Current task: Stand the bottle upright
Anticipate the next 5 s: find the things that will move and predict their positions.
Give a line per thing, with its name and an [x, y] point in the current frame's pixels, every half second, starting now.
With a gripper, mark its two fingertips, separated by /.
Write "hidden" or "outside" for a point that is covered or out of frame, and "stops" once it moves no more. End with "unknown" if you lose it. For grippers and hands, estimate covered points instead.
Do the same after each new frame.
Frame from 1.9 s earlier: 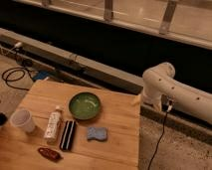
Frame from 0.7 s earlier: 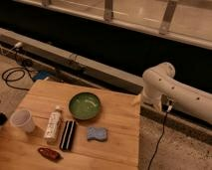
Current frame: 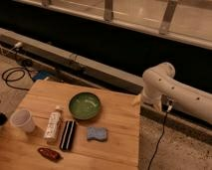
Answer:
robot's right gripper: [133, 105]/[156, 109] [130, 102]/[152, 105] [114, 94]/[137, 96] [106, 96]/[128, 96] [105, 96]/[128, 96] [88, 96]/[112, 94] [64, 100]/[88, 95] [57, 102]/[82, 96] [63, 106]/[87, 99] [49, 111]/[72, 100] [32, 113]/[55, 99]

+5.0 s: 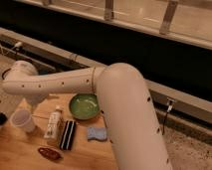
robot's right gripper: [32, 113]/[55, 99] [35, 114]/[58, 101] [39, 118]/[62, 107] [35, 119]/[57, 107] [33, 120]/[54, 108] [37, 123]/[58, 111] [40, 122]/[60, 111] [44, 118]/[64, 109] [43, 120]/[64, 110] [42, 122]/[63, 112] [39, 122]/[59, 112]

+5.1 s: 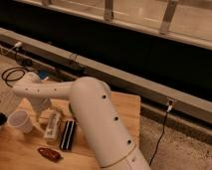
plastic bottle with white label: [53, 125] [54, 129] [54, 124] [55, 119] [54, 112] [52, 105] [51, 103] [53, 101] [54, 98] [54, 99] [54, 100]
robot's right gripper: [40, 122]/[59, 112] [49, 119]/[54, 116] [49, 113]/[51, 112] [48, 104]/[49, 103] [47, 99]/[49, 99] [45, 88]/[46, 88] [45, 88]/[46, 88] [47, 87]/[48, 86] [47, 83]/[48, 83] [47, 84]/[48, 84] [46, 86]/[49, 85]

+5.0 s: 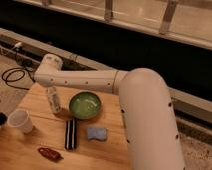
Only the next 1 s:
robot's right gripper: [46, 86]/[49, 85] [41, 88]/[54, 83] [36, 89]/[58, 81]

